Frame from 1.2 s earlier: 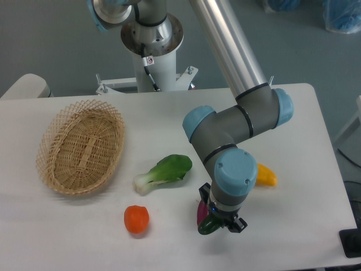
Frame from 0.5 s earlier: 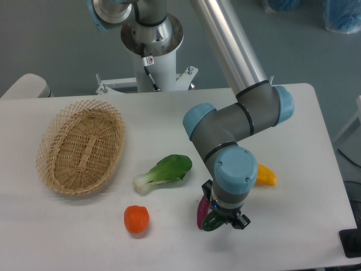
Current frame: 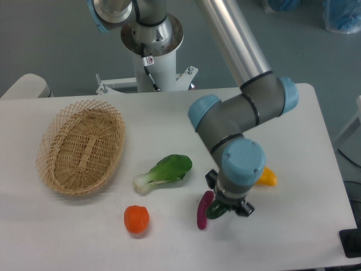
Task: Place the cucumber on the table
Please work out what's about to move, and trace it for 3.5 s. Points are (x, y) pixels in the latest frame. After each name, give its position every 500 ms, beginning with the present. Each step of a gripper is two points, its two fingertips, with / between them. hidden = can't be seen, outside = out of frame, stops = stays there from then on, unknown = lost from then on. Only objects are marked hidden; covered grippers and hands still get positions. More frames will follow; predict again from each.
dark green cucumber: (227, 202) (237, 171) (231, 162) (224, 156) (224, 155) (218, 151) stops
gripper: (224, 205)/(223, 203) (236, 170)/(234, 169) (227, 160)/(224, 158) (223, 158)/(219, 155) (228, 160)/(215, 149) (238, 161)/(216, 143) (254, 176)/(229, 156) (267, 207)/(241, 184)

